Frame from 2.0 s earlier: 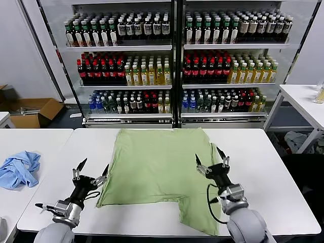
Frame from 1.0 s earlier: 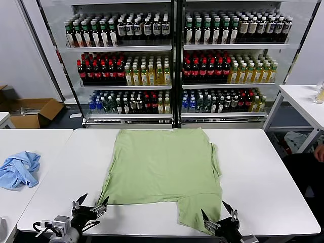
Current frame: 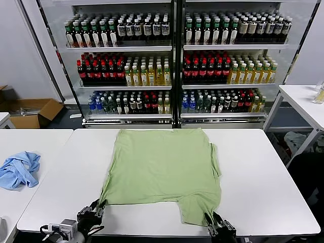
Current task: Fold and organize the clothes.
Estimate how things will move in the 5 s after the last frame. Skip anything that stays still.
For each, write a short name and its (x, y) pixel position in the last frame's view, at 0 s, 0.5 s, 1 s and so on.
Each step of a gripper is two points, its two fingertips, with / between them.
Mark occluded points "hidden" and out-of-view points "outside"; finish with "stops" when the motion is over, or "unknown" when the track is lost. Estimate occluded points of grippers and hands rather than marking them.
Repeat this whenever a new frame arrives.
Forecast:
green polo shirt: (163, 170) (163, 170) (164, 176) (163, 177) (163, 172) (162, 168) (162, 166) (162, 165) (162, 165) (162, 165) (163, 168)
robot's left gripper: (99, 200)/(105, 200) (103, 199)/(104, 199) (98, 206)/(100, 206) (92, 212)/(93, 213) (93, 192)/(95, 192) (100, 180)/(101, 180) (103, 170)/(104, 170) (99, 176)/(105, 177) (91, 176)/(108, 179) (93, 183)/(109, 184) (100, 187)/(105, 187)
robot's right gripper: (214, 216)/(210, 217) (215, 214)/(213, 214) (221, 220)/(220, 221) (223, 214)/(222, 214) (221, 185)/(219, 186) (216, 176)/(214, 177) (213, 172)/(211, 172) (216, 174)/(209, 175) (228, 180)/(210, 183) (221, 187)/(208, 188) (215, 188)/(212, 188)

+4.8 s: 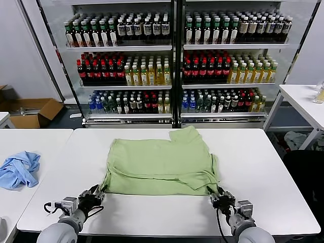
green polo shirt: (162, 165) (163, 173) (165, 182) (166, 188) stops
robot's left gripper: (97, 185)/(106, 186) (100, 189)/(102, 189) (98, 203)/(99, 203) (94, 210)/(100, 211) (92, 187)/(110, 192) (92, 165)/(111, 169) (98, 155)/(115, 158) (104, 153)/(119, 156) (104, 153)/(118, 156) (110, 156)/(114, 157) (111, 155)/(112, 156)
robot's right gripper: (217, 187)/(210, 188) (218, 188)/(216, 188) (227, 201)/(225, 201) (231, 206)/(223, 208) (237, 178)/(217, 181) (216, 149)/(198, 151) (208, 136)/(192, 137) (208, 136)/(193, 137) (206, 139)/(194, 140) (199, 139)/(196, 139) (198, 134)/(197, 134)

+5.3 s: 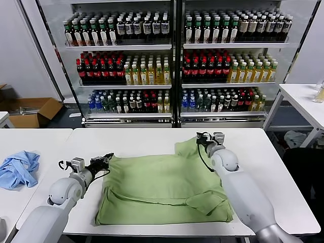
green polo shirt: (166, 188) (165, 191) (165, 195) (164, 198) (164, 199) (164, 199) (164, 199) (164, 199) (162, 199) (149, 198) (113, 195)
robot's left gripper: (112, 153)/(113, 153) (108, 159)/(109, 159) (106, 169)/(107, 169) (108, 178)/(109, 179) (108, 181)/(109, 181) (103, 181)/(108, 182) (94, 185)/(111, 185) (95, 192)/(112, 190) (107, 192)/(112, 191) (98, 185)/(99, 185) (51, 179)/(52, 179)
robot's right gripper: (200, 133)/(199, 133) (209, 144)/(208, 144) (219, 158)/(218, 158) (224, 174)/(223, 174) (225, 185)/(224, 185) (227, 185)/(219, 186) (232, 187)/(213, 189) (233, 188)/(212, 190) (233, 188)/(213, 190) (233, 185)/(212, 188) (231, 181)/(211, 184)

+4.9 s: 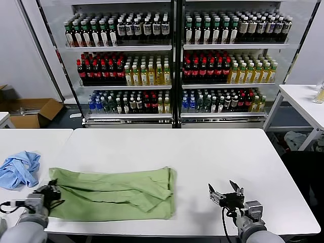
green polo shirt: (111, 195) (119, 195) (126, 195) (132, 194) (137, 194) (137, 195) (137, 195) (137, 195) (128, 192) (115, 187) (101, 183)
robot's left gripper: (58, 180)/(60, 180) (74, 173)/(75, 173) (121, 177)/(122, 177) (141, 174)/(142, 174) (152, 173)/(154, 173) (136, 169)/(149, 167) (99, 185)/(118, 183) (100, 189)/(113, 188) (111, 189)/(113, 188) (77, 176)/(79, 175) (64, 160)/(65, 160)
robot's right gripper: (232, 182)/(211, 184) (232, 181)/(212, 183) (234, 182)/(213, 184) (235, 182)/(214, 184) (235, 182)/(214, 184) (232, 179)/(211, 181) (232, 178)/(212, 180) (230, 178)/(210, 181) (230, 177)/(210, 180) (232, 175)/(212, 178) (234, 175)/(213, 178)

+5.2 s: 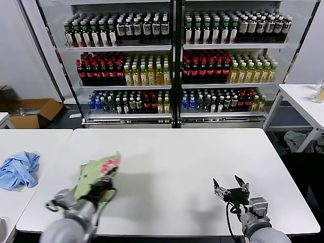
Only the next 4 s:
green polo shirt: (95, 181) (125, 182) (137, 182) (140, 183) (140, 183) (141, 182) (157, 181) (168, 182) (170, 182)
robot's left gripper: (101, 167)/(102, 167) (146, 165)/(147, 165) (148, 155)/(155, 153) (108, 155)/(128, 154) (86, 163)/(108, 163) (83, 167)/(105, 167) (82, 163)/(105, 165) (88, 151)/(111, 158) (91, 142)/(114, 150)
robot's right gripper: (236, 177)/(215, 179) (237, 178)/(216, 180) (235, 175)/(214, 178) (204, 173)/(185, 176) (177, 170)/(164, 172) (171, 170)/(167, 171) (181, 167)/(180, 168) (201, 171)/(199, 172) (222, 159)/(209, 162)

